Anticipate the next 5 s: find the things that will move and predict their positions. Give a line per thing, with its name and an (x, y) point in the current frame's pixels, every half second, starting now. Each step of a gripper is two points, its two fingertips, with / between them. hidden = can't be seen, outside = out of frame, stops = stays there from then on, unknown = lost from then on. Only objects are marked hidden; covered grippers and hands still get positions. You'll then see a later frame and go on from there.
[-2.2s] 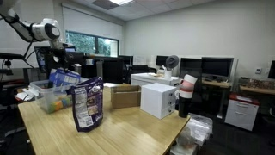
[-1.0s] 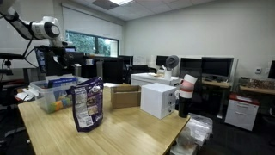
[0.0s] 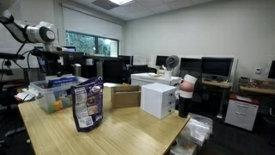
gripper: (59, 77)/(55, 76) (59, 79)/(55, 78) (59, 80)/(57, 80) (58, 81)/(56, 81) (55, 84)/(52, 83) (53, 84)/(50, 83) (54, 84)/(50, 83) (55, 85)/(51, 85) stops

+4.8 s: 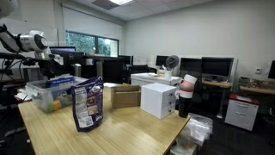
gripper: (52, 85)/(52, 85) (55, 84)/(55, 84) (59, 81)/(58, 81) (61, 79)/(61, 79) (66, 74)/(65, 74) (68, 71)/(68, 71) (67, 68)/(67, 68) (59, 67)/(59, 67) (56, 68)/(55, 68) (54, 68)/(54, 68) (48, 71)/(47, 71)

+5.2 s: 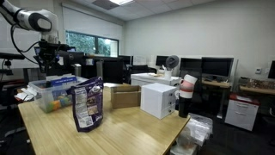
gripper: (48, 72)/(45, 72) (50, 72)/(43, 72) (54, 73)/(42, 74) (53, 76)/(36, 76) (52, 78)/(35, 79) (52, 81)/(36, 83) (54, 85)/(38, 87) stops

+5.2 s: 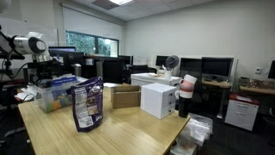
blue Oreo box: (64, 88) (64, 88) (64, 88) (63, 88) (65, 85) (68, 76) (71, 65) (75, 59) (74, 56) (74, 67) (76, 73)
gripper: (55, 87)/(39, 89) (57, 89)/(41, 91) (57, 91)/(42, 93) (54, 92)/(45, 93) (51, 91)/(51, 91) (57, 80)/(56, 80) (60, 68)/(59, 69) (65, 62)/(64, 62) (62, 57)/(61, 57) (57, 68)/(56, 68) (60, 76)/(59, 76)

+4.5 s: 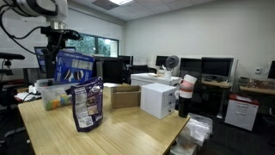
blue Oreo box: (74, 68) (76, 74) (75, 79) (79, 86) (82, 88) (83, 88) (82, 88) (82, 88) (84, 90) (86, 93) (84, 97)
gripper: (57, 69)/(56, 69) (60, 76)/(59, 76) (58, 81)/(57, 81) (61, 88)/(60, 89) (67, 91)/(66, 91) (67, 91)/(66, 92) (67, 91)/(66, 91) (67, 91)/(66, 91) (68, 92)/(68, 93) (70, 96)/(69, 96) (68, 100)/(67, 101)

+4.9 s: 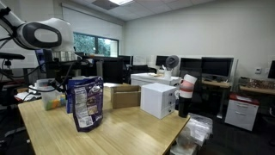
blue Oreo box: (85, 96) (84, 100) (83, 103) (82, 106) (81, 107) (80, 108) stops
gripper: (68, 99)/(67, 99) (67, 103)/(66, 103) (65, 108)/(64, 108) (64, 109)/(64, 109) (65, 109)/(63, 109) (68, 108)/(60, 109) (73, 105)/(56, 107) (80, 89)/(61, 92) (81, 75)/(63, 79) (76, 70)/(58, 74) (63, 70)/(47, 73)

